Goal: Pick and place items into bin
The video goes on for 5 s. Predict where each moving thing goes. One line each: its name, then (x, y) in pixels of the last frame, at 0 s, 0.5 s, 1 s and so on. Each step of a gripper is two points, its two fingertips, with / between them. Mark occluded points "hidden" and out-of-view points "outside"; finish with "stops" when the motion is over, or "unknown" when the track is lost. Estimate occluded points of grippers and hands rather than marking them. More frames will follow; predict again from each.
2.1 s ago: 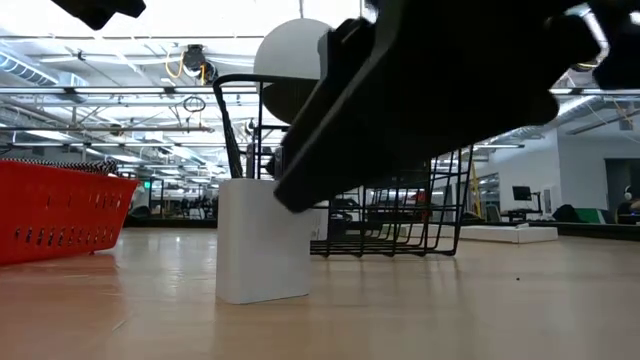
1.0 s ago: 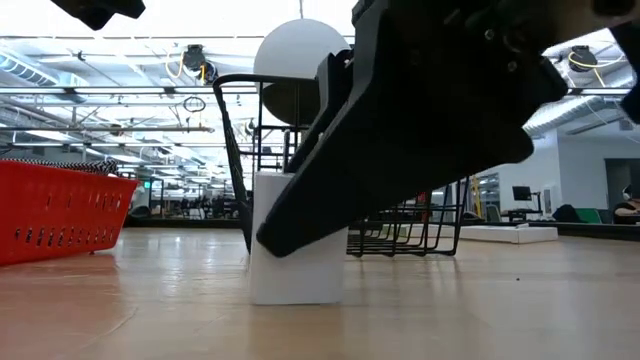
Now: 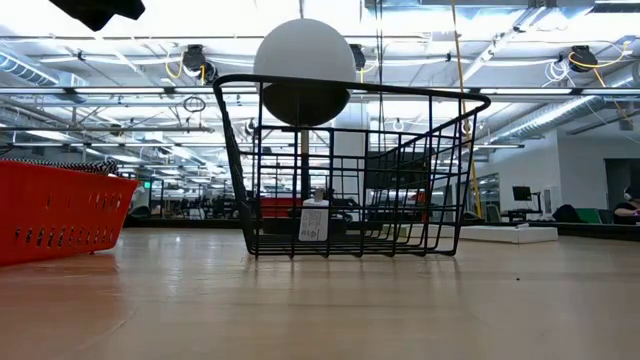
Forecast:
white charger block: hidden hidden hidden (324, 194) (326, 206) (327, 217) stops
left gripper: (96, 29)/(136, 18) (96, 29)/(136, 18) (96, 29)/(136, 18) (96, 29)/(136, 18) (96, 29)/(136, 18) (96, 29)/(136, 18) (96, 29)/(136, 18) (96, 29)/(136, 18) (97, 29)/(137, 17) (100, 26)/(140, 13) (106, 24)/(149, 13)
right gripper: outside outside outside (312, 191)/(318, 186) (316, 188)/(319, 182) (320, 184)/(320, 178) (328, 136)/(326, 130) (375, 67)/(377, 63) (440, 94)/(439, 90) (508, 169)/(504, 166) (538, 180)/(526, 180)

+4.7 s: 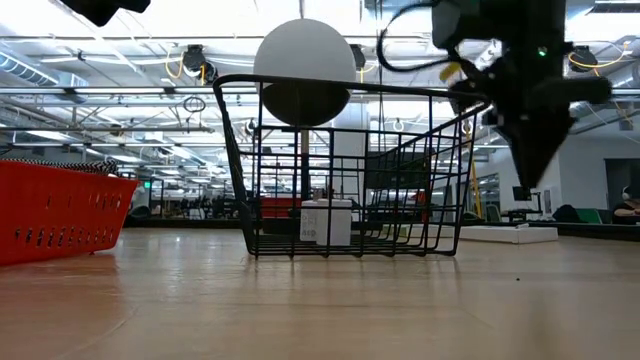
left gripper: (101, 25)/(142, 11) (108, 24)/(152, 14) outside outside outside outside outside (203, 3)/(210, 3) (206, 7)/(214, 8) stops
right gripper: (530, 192)/(525, 189) (542, 174)/(526, 175) (566, 170)/(545, 172) (590, 167)/(565, 170) (600, 166)/(573, 171) (580, 169)/(554, 177) (540, 204)/(522, 204) (522, 222)/(510, 221) (512, 227)/(502, 225) (522, 232)/(509, 228) (518, 233)/(507, 230)

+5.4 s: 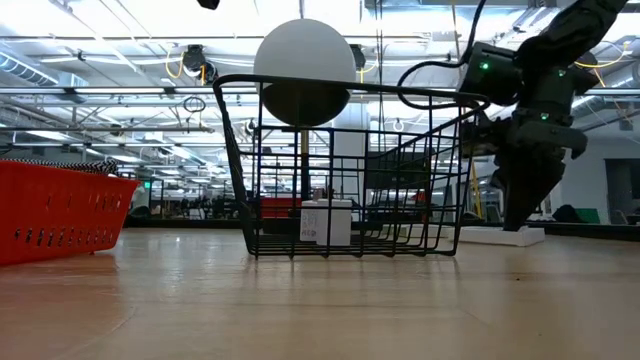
flat white box: (490, 235) (503, 215) (503, 201) (500, 193) (508, 173) (534, 140) (555, 113) hidden hidden hidden hidden
left gripper: (206, 7)/(214, 8) (206, 7)/(214, 8) (206, 7)/(214, 8) (206, 7)/(214, 8) (206, 7)/(214, 8) (208, 11)/(216, 12) (209, 16)/(218, 18) (211, 24)/(220, 26) (213, 30)/(223, 32) (215, 34)/(225, 37) (217, 39)/(227, 42)
right gripper: (513, 231)/(506, 229) (503, 197)/(496, 194) (495, 176)/(488, 174) (491, 165)/(485, 162) (505, 139)/(496, 135) (541, 107)/(522, 98) (580, 81)/(553, 64) (633, 76)/(605, 43) outside outside outside

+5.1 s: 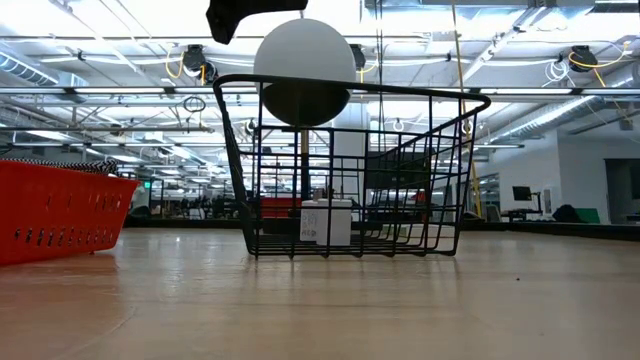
left gripper: (217, 40)/(227, 43) (217, 41)/(227, 44) (217, 41)/(227, 44) (216, 42)/(226, 45) (218, 42)/(228, 46) (226, 38)/(237, 41) (234, 31)/(245, 33) stops
right gripper: outside outside outside outside (446, 85)/(440, 76) (422, 129)/(418, 124) (405, 175)/(401, 171) (432, 212)/(427, 210) (441, 221)/(436, 219) (447, 238)/(441, 235) (457, 230)/(452, 227)

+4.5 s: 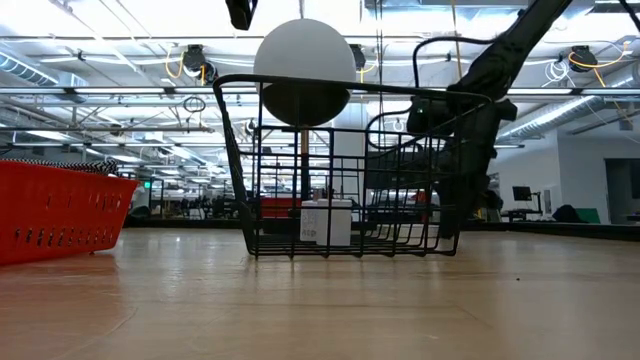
green and white Acer box: (409, 231) (409, 231) (409, 231) (416, 231) (437, 234) (459, 236) (497, 239) (540, 242) (555, 247) (568, 251) (571, 252)
right gripper: (447, 238)/(441, 235) (457, 230)/(452, 227) (421, 205)/(416, 202) (426, 224)/(421, 222) (450, 226)/(444, 224) (473, 229)/(467, 227) (515, 231)/(509, 229) (562, 234)/(555, 231) (573, 238)/(565, 233) (596, 240)/(587, 235) (592, 200)/(561, 184)

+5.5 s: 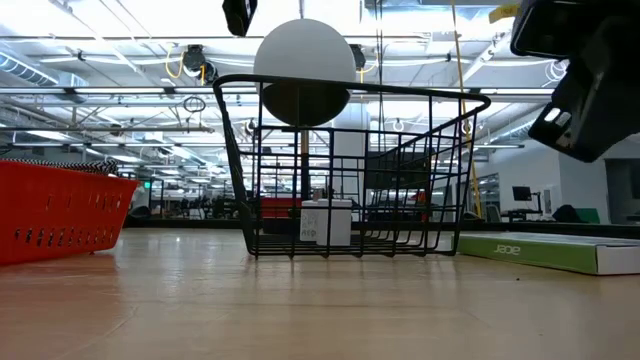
white charger block: (328, 222) (328, 222) (328, 222) (327, 222) (316, 222) (301, 222) (303, 220) (307, 221) stops
green and white Acer box: (574, 253) (574, 253) (574, 253) (572, 248) (556, 252) (535, 261) stops
black wire basket: (350, 168) (350, 168) (350, 168) (348, 167) (319, 167) (283, 167) (286, 171) (289, 173) stops
left gripper: (232, 33)/(244, 36) (232, 14)/(243, 16) outside outside outside outside (205, 99)/(336, 81) (210, 114)/(324, 117) (205, 88)/(262, 58) (212, 84)/(302, 73) (221, 85)/(367, 106)
right gripper: (587, 160)/(534, 134) (567, 176)/(543, 130) (547, 176)/(540, 127) (538, 215)/(534, 209) (569, 232)/(542, 206) (596, 224)/(549, 175) (579, 183)/(540, 145) (584, 174)/(541, 136) (599, 164)/(538, 123) (598, 171)/(542, 106) (593, 182)/(547, 88)

